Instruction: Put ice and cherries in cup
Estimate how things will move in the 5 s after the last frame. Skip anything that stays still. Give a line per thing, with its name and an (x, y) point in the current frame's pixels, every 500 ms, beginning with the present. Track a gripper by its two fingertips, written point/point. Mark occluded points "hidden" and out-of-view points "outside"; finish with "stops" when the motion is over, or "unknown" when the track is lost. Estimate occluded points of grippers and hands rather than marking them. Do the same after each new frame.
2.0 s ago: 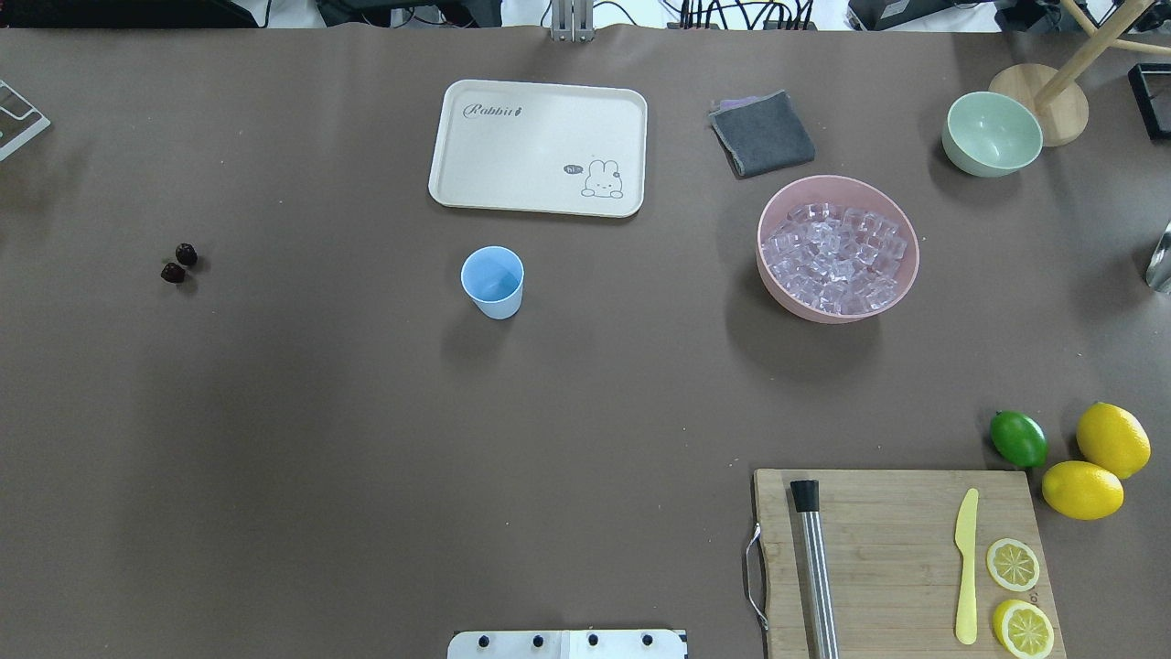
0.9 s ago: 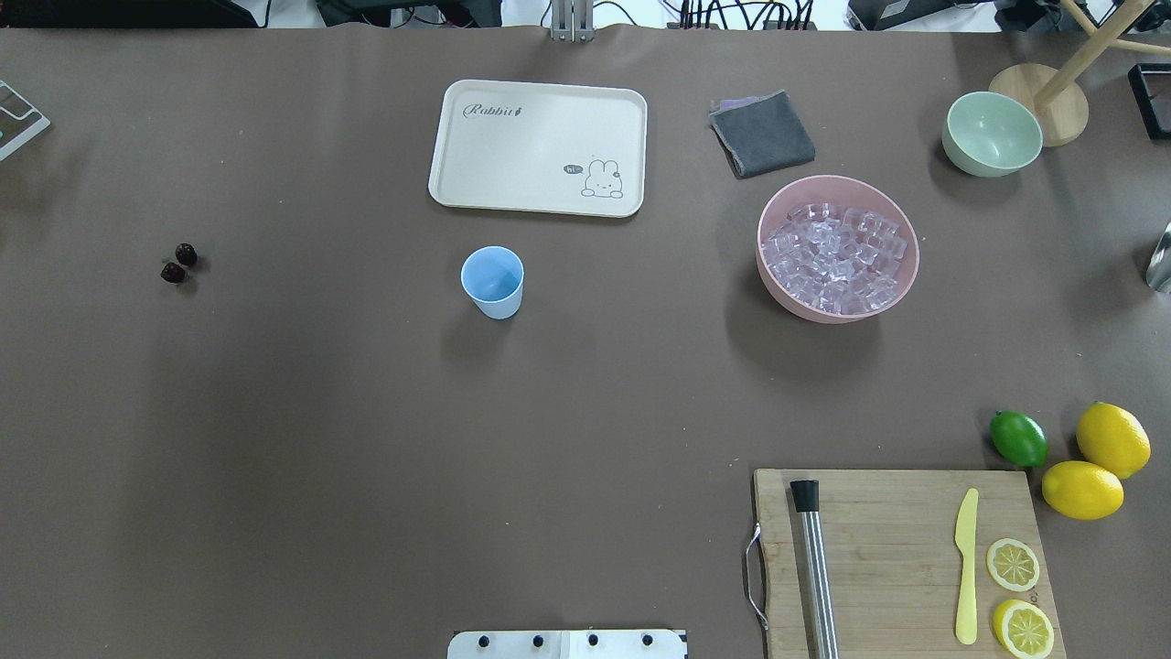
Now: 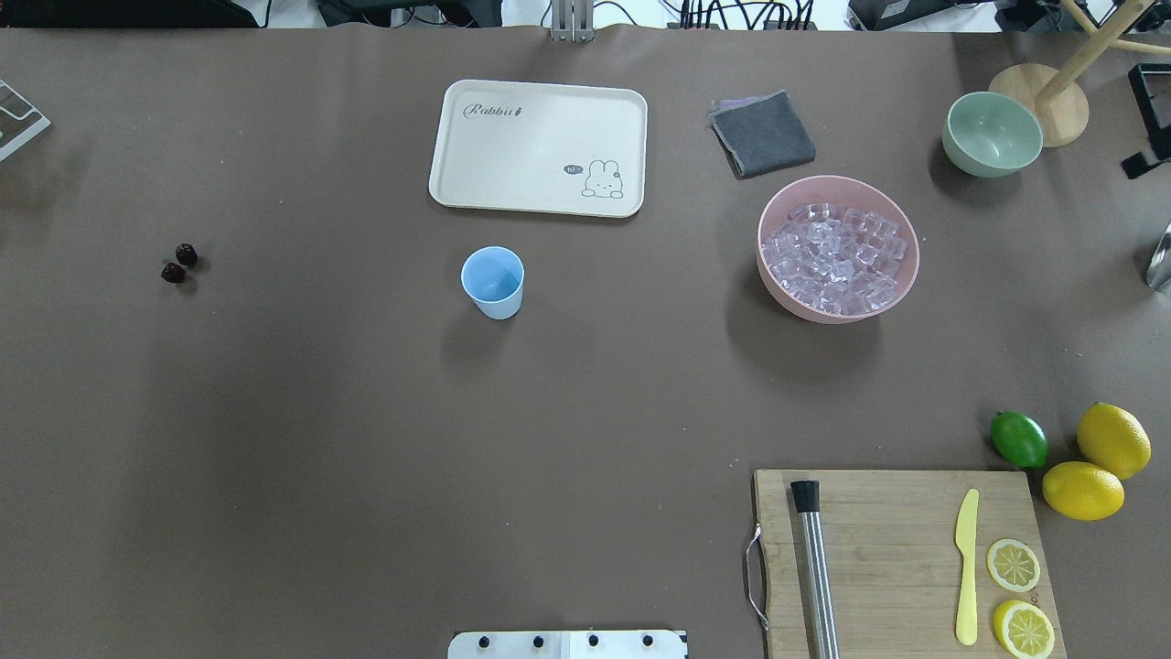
clear ice cube: (811, 258) (811, 258) (811, 258) (811, 258) (811, 258) (811, 258) (813, 256) (819, 250) (826, 244) (791, 216) (647, 180)
robot's right gripper: (1131, 172)/outside (895, 196)/(954, 181) (818, 231)/(876, 215) (806, 251)/(862, 234) (805, 258)/(854, 241) (802, 259)/(848, 243) (804, 260)/(847, 245) (809, 261)/(843, 249) (816, 258)/(837, 250) (790, 219)/(813, 213) (632, 182)/(659, 179)

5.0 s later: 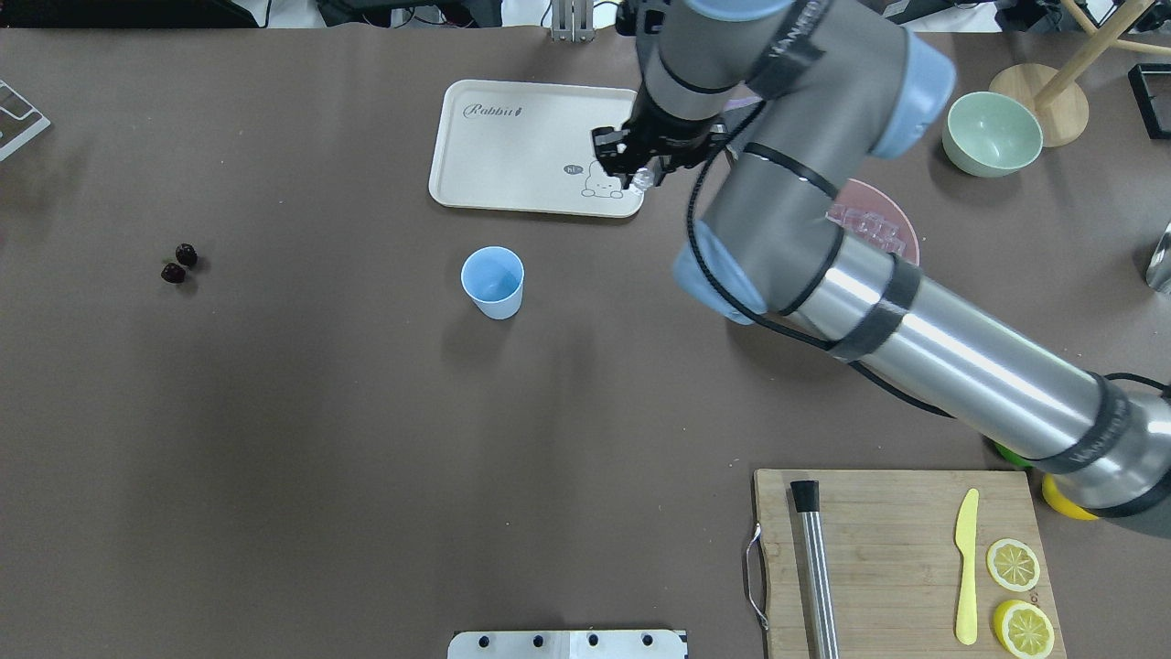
clear ice cube: (642, 179) (519, 203) hidden hidden hidden (492, 289) stops
robot's right gripper: (627, 182)/(654, 179) (500, 201)/(527, 199) (481, 249)/(507, 246) (475, 256)/(510, 250) (533, 192)/(605, 177) (762, 236)/(819, 195) (832, 264)/(875, 216) (849, 255)/(877, 224) (831, 264)/(856, 238) (820, 280)/(845, 254) (824, 282)/(846, 259)

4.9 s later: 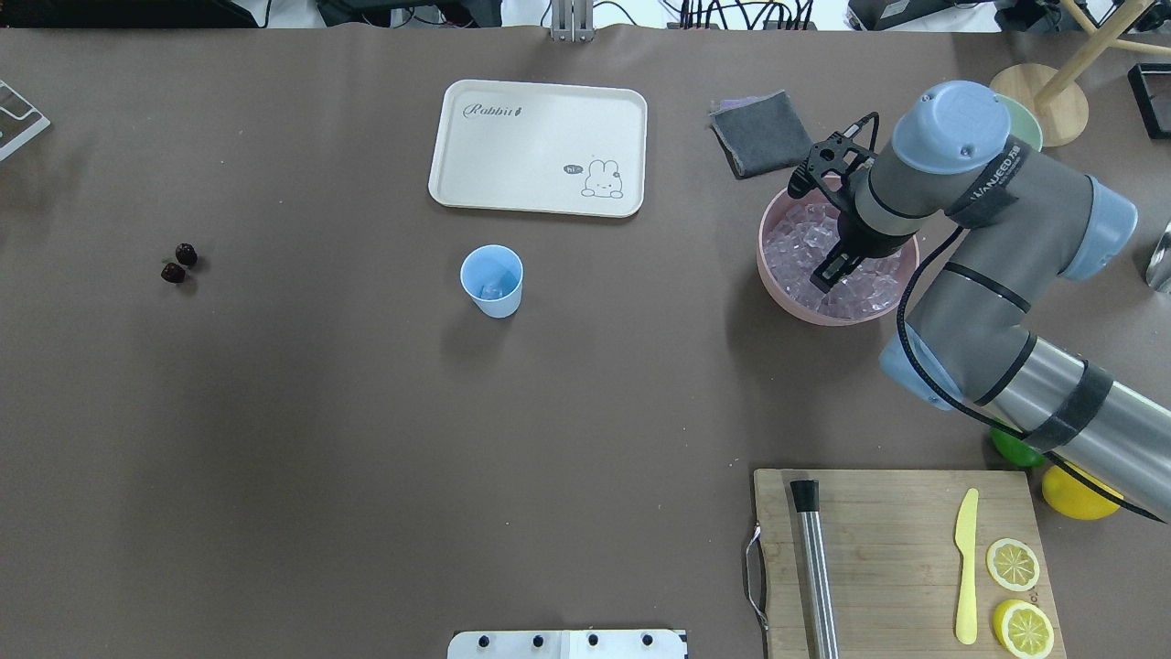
clear ice cube: (825, 284) (825, 277) (707, 254) (578, 230) (506, 236) (496, 274) (501, 286) stops
robot's right gripper: (823, 283)/(848, 258) (826, 276)/(840, 261) (775, 242)/(793, 230) (550, 206)/(574, 200) (487, 244)/(510, 240) (480, 267)/(504, 262) (511, 221)/(575, 208) (705, 196)/(749, 176) (812, 218)/(833, 202) (807, 245)/(830, 225) (805, 249)/(827, 228)

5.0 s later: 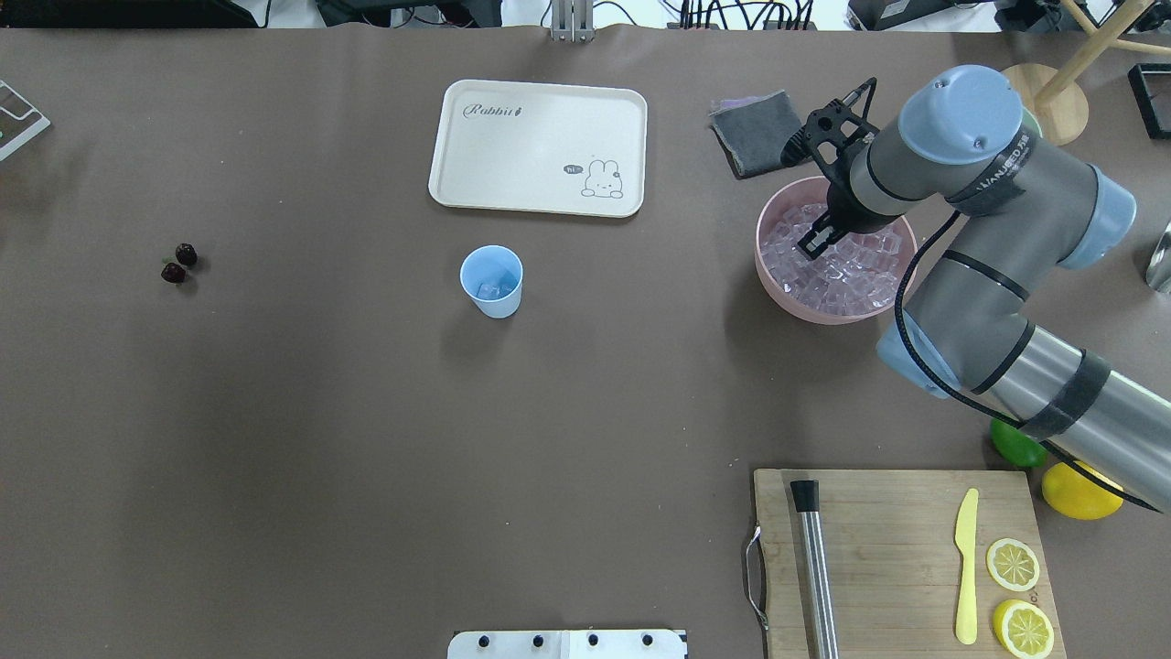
clear ice cube: (805, 249) (805, 250) (807, 256) (807, 255) (781, 234) (668, 196) (505, 220) hidden hidden hidden (490, 286)
robot's left gripper: outside outside outside outside outside outside outside outside outside outside (95, 192)/(152, 220)
robot's right gripper: (805, 248)/(827, 227) (809, 243)/(831, 221) (801, 250)/(824, 226) (807, 246)/(821, 232) (801, 228)/(814, 215) (664, 197)/(682, 187) (496, 220)/(516, 212) (467, 251)/(487, 243) (481, 260)/(499, 253) (464, 271)/(521, 248) (621, 185)/(694, 164)

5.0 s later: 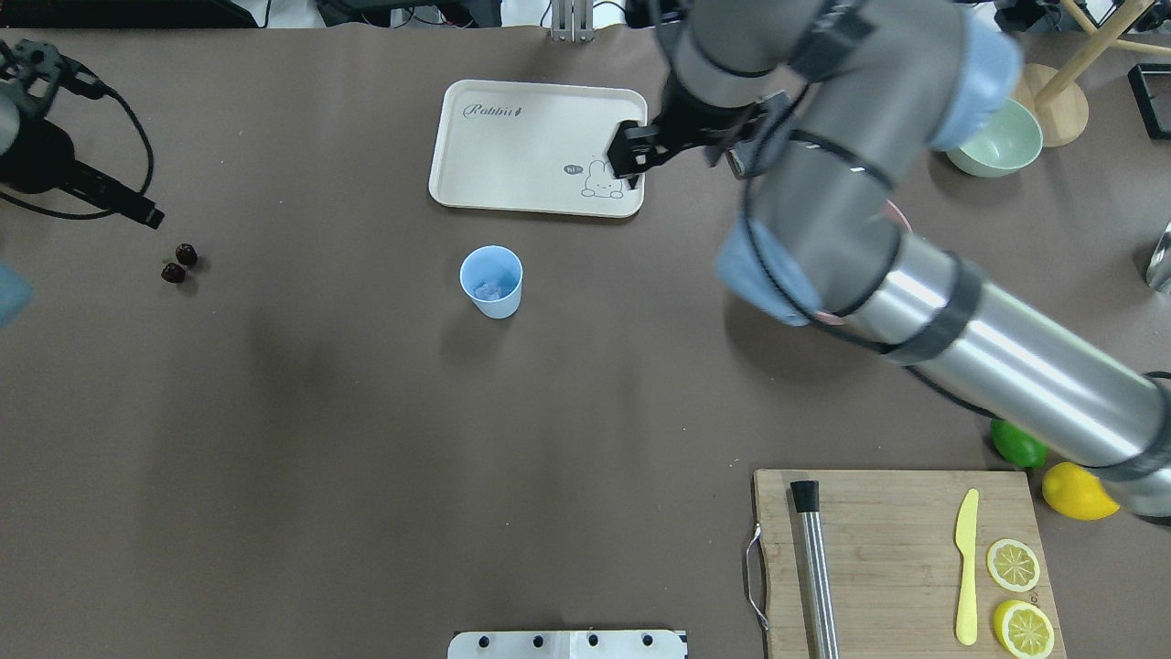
pair of dark cherries: (179, 264) (179, 264) (181, 266) (185, 260) (189, 248) (257, 212) (416, 232) (476, 255) (495, 276) (505, 284) (507, 284)
robot's left gripper: (98, 193)/(155, 221) (147, 221)/(200, 246) (155, 242)/(205, 266) (178, 262)/(205, 273) (181, 248)/(190, 251) (252, 206)/(261, 208) (410, 227)/(419, 228) (473, 252)/(483, 253) (492, 275)/(502, 276) (462, 265)/(513, 270) (333, 214)/(395, 214)
robot's right gripper: (631, 184)/(705, 162) (1038, 190)/(1101, 152) outside outside outside outside outside outside outside outside outside

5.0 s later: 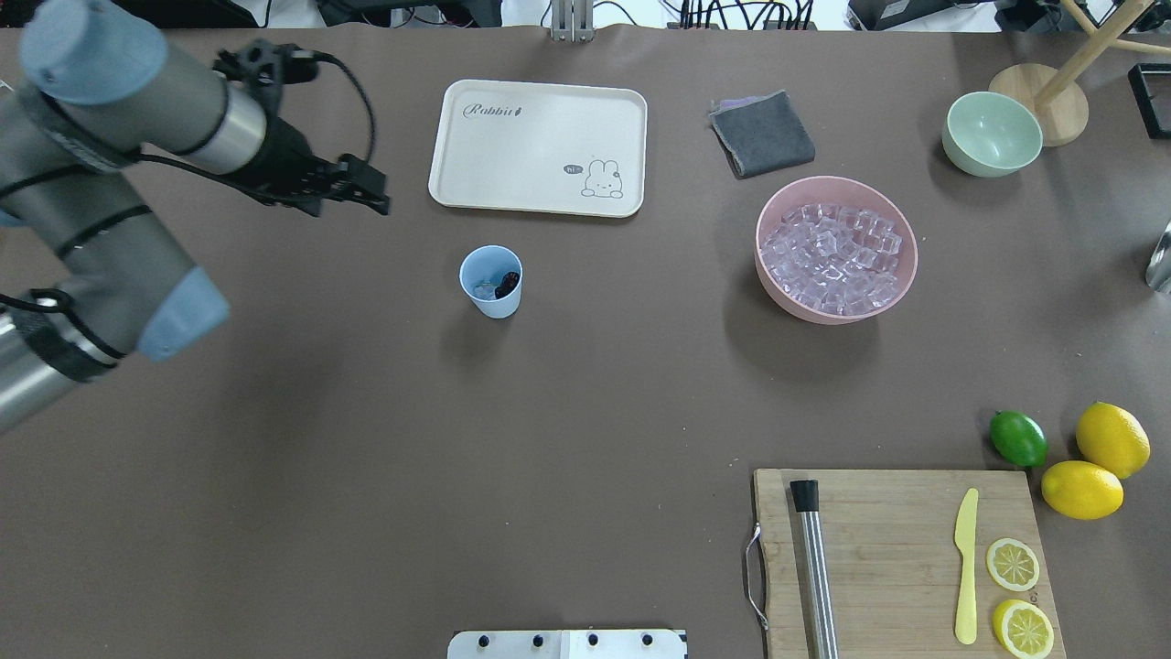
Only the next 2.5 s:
robot's left gripper: (326, 213)/(388, 213) (4, 207)/(64, 208) outside outside outside outside

